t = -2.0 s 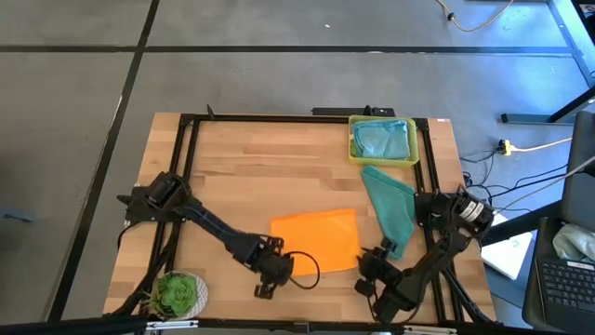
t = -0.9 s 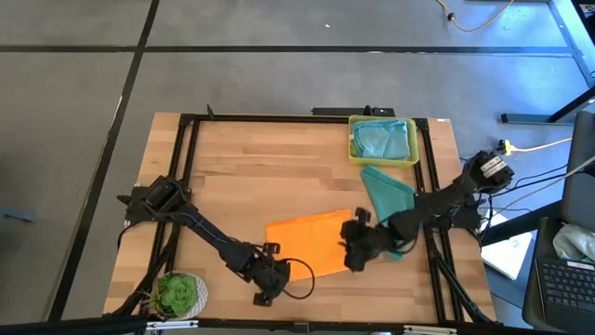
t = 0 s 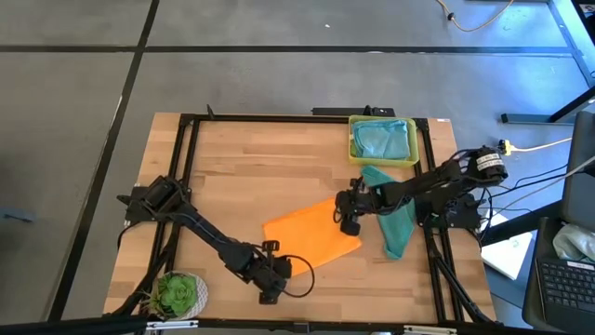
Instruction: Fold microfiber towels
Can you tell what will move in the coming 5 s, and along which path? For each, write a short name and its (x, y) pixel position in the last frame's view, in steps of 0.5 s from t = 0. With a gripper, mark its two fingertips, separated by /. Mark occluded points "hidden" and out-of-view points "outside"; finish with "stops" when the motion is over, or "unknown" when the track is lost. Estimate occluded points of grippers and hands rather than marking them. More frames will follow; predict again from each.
orange microfiber towel: (311, 238) (312, 234) (312, 234) (312, 234) (312, 234) (312, 234) (312, 234) (312, 234) (313, 232) (318, 227) (327, 223)
robot's left gripper: (283, 273)/(283, 278) (283, 273)/(282, 278) (281, 276)/(276, 284) (287, 267)/(281, 277) (285, 275)/(284, 276) (289, 272)/(289, 272) (291, 274)/(291, 274) (292, 274)/(292, 274) (284, 248)/(283, 250) (274, 244)/(274, 246) (265, 244)/(265, 247)
robot's right gripper: (338, 213)/(340, 204) (325, 215)/(326, 205) (326, 245)/(327, 234) (329, 251)/(330, 239) (325, 265)/(325, 254) (297, 288)/(297, 276) (293, 281)/(294, 269) (290, 277)/(291, 269) (291, 273)/(291, 272) (307, 239)/(307, 239) (335, 219)/(335, 218)

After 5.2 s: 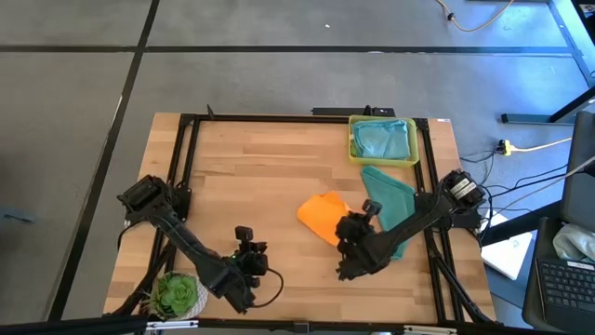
orange microfiber towel: (331, 221) (343, 226) (351, 230) stops
robot's left gripper: (266, 243)/(266, 246) (269, 245)/(270, 248) (290, 247)/(290, 249) (310, 242)/(310, 244) (330, 249)/(329, 252) (320, 242)/(319, 244) (317, 241)/(316, 243) (316, 241)/(315, 243) (314, 241)/(313, 243) (313, 241)/(312, 243) (294, 227)/(294, 228)
robot's right gripper: (349, 213)/(349, 213) (369, 228)/(371, 225) (377, 239)/(379, 237) (377, 244)/(388, 234) (369, 218)/(378, 210) (352, 215)/(357, 206) (354, 209)/(358, 199) (351, 216)/(355, 203) (350, 213)/(352, 204) (356, 206)/(360, 195) (341, 245)/(344, 232)

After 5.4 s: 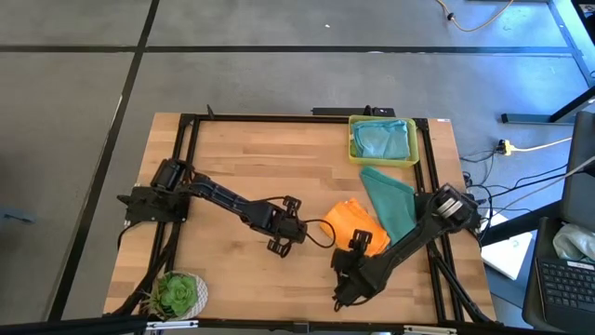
orange microfiber towel: (354, 231) (354, 228) (354, 223) (364, 201) (371, 181) (377, 163) (381, 152) (384, 146) stops
robot's right gripper: (347, 257)/(351, 245) (346, 255)/(351, 245) (356, 235)/(357, 235) (372, 189)/(372, 189) (379, 162)/(379, 162) (385, 137)/(385, 137) (386, 122)/(386, 121) (399, 121)/(402, 118) (399, 117)/(409, 107) (378, 142)/(385, 137) (409, 136)/(415, 132)

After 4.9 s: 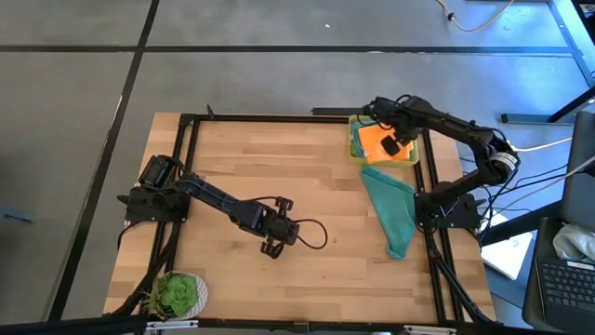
robot's left gripper: (288, 227)/(288, 227) (289, 227)/(288, 227) (288, 230)/(288, 230) (287, 232)/(287, 232) (287, 232)/(287, 232) (285, 233)/(285, 233) (285, 233)/(285, 233) (294, 239)/(294, 239) (348, 264)/(348, 266) (381, 253)/(379, 260) (359, 239)/(356, 246)
robot's right gripper: (409, 137)/(414, 133) (393, 128)/(398, 124) (400, 145)/(402, 143) (389, 129)/(391, 128) (361, 139)/(363, 138) (355, 125)/(357, 124) (358, 128)/(360, 127) (364, 183)/(366, 182) (376, 187)/(378, 185) (380, 207)/(381, 205) (397, 247)/(398, 244)

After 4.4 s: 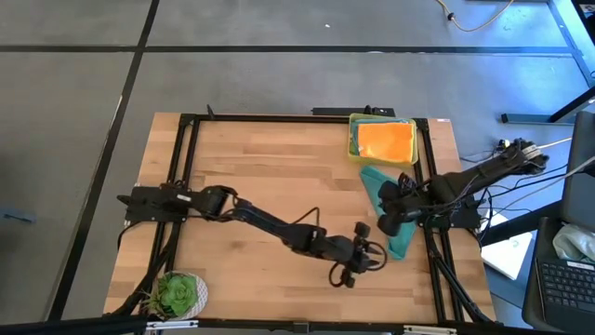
teal microfiber towel: (391, 207) (391, 207) (391, 207) (391, 206) (390, 206) (390, 206) (390, 206) (390, 206) (372, 213) (342, 224) (317, 234)
robot's left gripper: (381, 255)/(378, 263) (366, 242)/(363, 249) (346, 232)/(343, 238) (337, 237)/(336, 241) (331, 237)/(330, 241) (331, 237)/(329, 241) (331, 237)/(329, 241) (331, 237)/(329, 241) (325, 224)/(324, 228) (310, 203)/(310, 207) (273, 183)/(275, 187)
robot's right gripper: (379, 207)/(380, 204) (394, 231)/(395, 228) (396, 264)/(397, 261) (395, 269)/(397, 259) (394, 258)/(396, 249) (397, 258)/(399, 249) (396, 254)/(399, 245) (390, 258)/(392, 252) (383, 258)/(383, 258) (331, 239)/(331, 239) (301, 214)/(301, 213)

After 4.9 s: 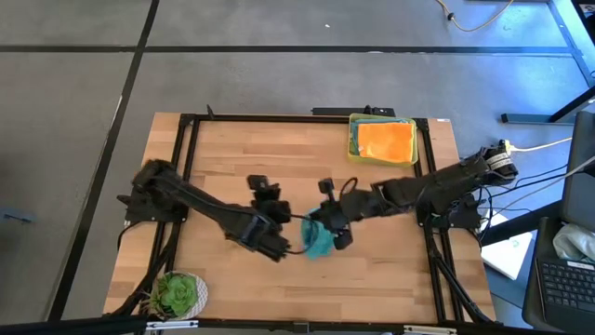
teal microfiber towel: (318, 233) (311, 239) (305, 246) (308, 247) (310, 249) (310, 242) (301, 209) (297, 204) (297, 209) (297, 215) (292, 222)
robot's left gripper: (279, 184)/(280, 188) (265, 187)/(267, 191) (264, 193)/(266, 198) (286, 213)/(288, 218) (304, 228)/(305, 233) (299, 225)/(300, 230) (281, 182)/(283, 187) (275, 176)/(277, 180) (280, 193)/(281, 198) (274, 229)/(275, 234) (273, 240)/(274, 245)
robot's right gripper: (307, 219)/(307, 218) (288, 198)/(288, 197) (333, 260)/(332, 260) (347, 267)/(346, 267) (345, 267)/(345, 266) (346, 268)/(345, 267) (334, 242)/(331, 229) (346, 257)/(342, 249) (343, 256)/(341, 250) (330, 218)/(329, 212) (315, 218)/(314, 211)

